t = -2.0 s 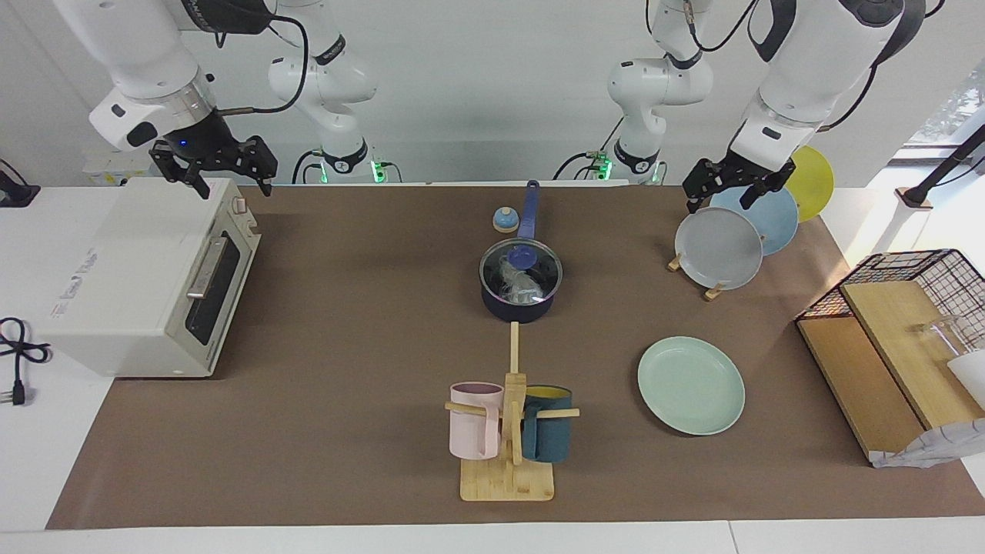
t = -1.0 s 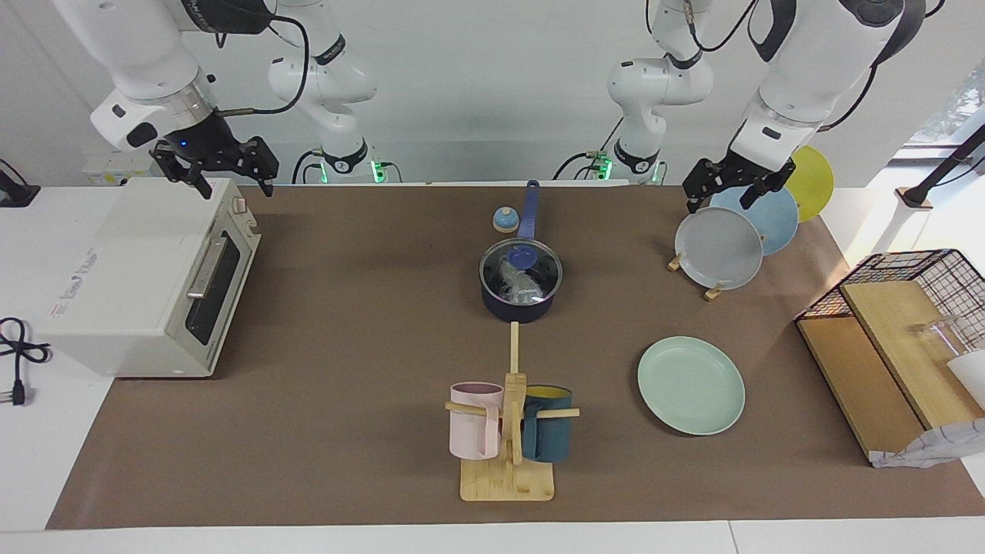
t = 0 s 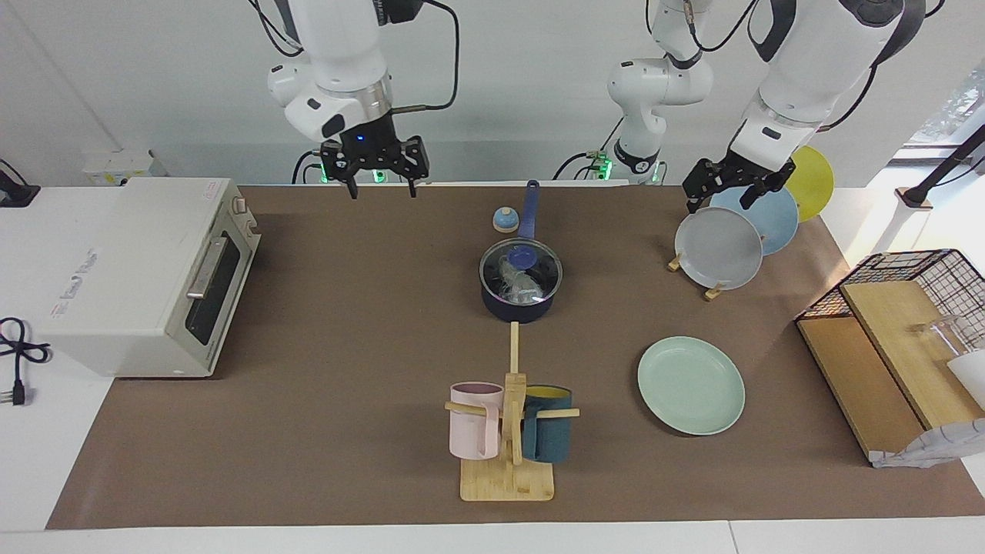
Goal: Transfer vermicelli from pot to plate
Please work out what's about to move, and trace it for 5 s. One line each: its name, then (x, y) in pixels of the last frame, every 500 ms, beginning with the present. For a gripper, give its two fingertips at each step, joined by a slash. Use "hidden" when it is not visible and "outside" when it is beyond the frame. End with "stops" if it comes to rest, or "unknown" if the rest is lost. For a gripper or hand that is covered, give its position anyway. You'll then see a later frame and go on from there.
robot's right gripper: (356, 195)/(411, 194) (484, 224)/(533, 226) (502, 246)/(547, 247) (491, 245)/(534, 246) (496, 247)/(538, 246) (497, 257)/(539, 256) (498, 259)/(540, 258) (500, 259)/(541, 258) (503, 261)/(537, 260) (507, 262)/(537, 261) (492, 252)/(525, 251)

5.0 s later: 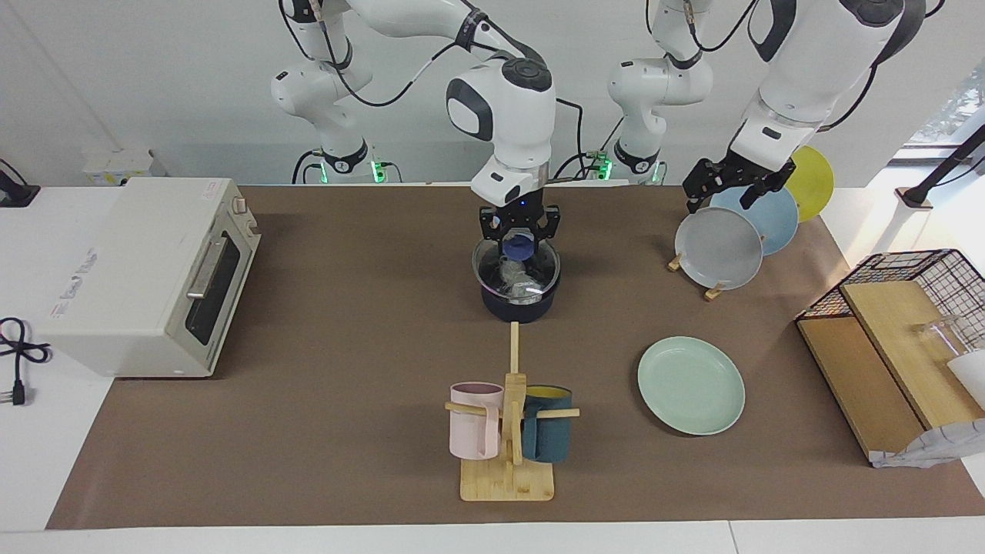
glass lid with blue knob: (516, 266) (457, 275) (350, 297) (299, 318) (304, 327) (311, 325) stops
white vermicelli bundle: (520, 282) (520, 282) (520, 282) (520, 282) (520, 282) (520, 282) (520, 283) (519, 285) (530, 281) (590, 264) (674, 298)
robot's left gripper: (695, 209)/(744, 205) (695, 210)/(744, 205) (678, 208)/(728, 205) (563, 216)/(610, 216) (501, 252)/(543, 254) (497, 274)/(538, 276) (494, 282)/(533, 284) (508, 288)/(525, 289) (529, 280)/(536, 280) (592, 257)/(599, 257) (689, 296)/(696, 296)
robot's right gripper: (492, 252)/(525, 251) (404, 265)/(440, 262) (312, 285)/(350, 280) (275, 312)/(310, 306) (289, 320)/(320, 315) (294, 319)/(325, 314) (291, 319)/(330, 313) (279, 309)/(324, 301) (250, 262)/(301, 254) (224, 218)/(279, 213) (217, 190)/(273, 187)

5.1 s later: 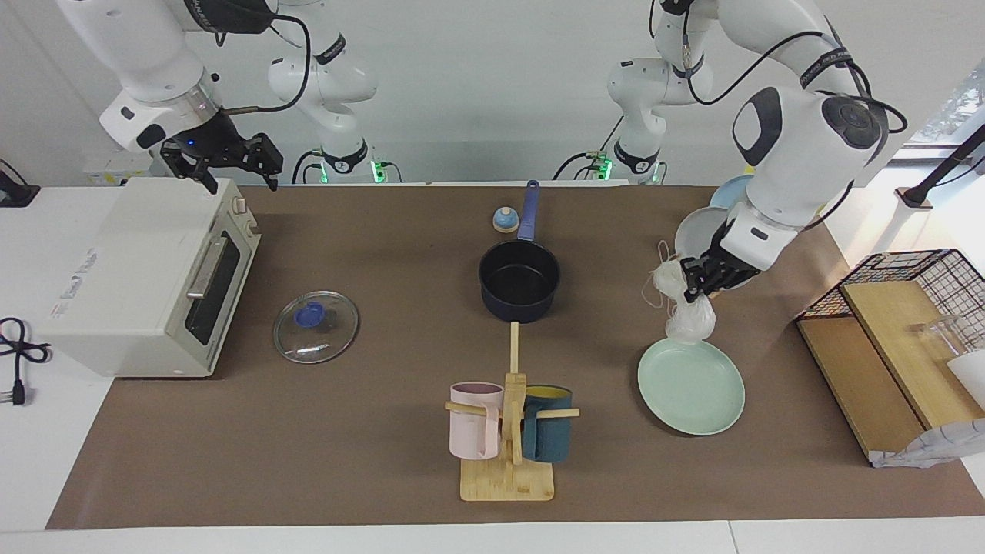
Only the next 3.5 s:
white vermicelli bundle: (685, 303) (693, 353) (693, 371) (693, 379) stops
robot's left gripper: (694, 305)/(701, 305) (699, 358)/(706, 358) (697, 364)/(709, 365) (692, 356)/(737, 358) (717, 276)/(766, 278) (715, 212)/(764, 212) (707, 198)/(756, 196) (715, 201)/(766, 198)

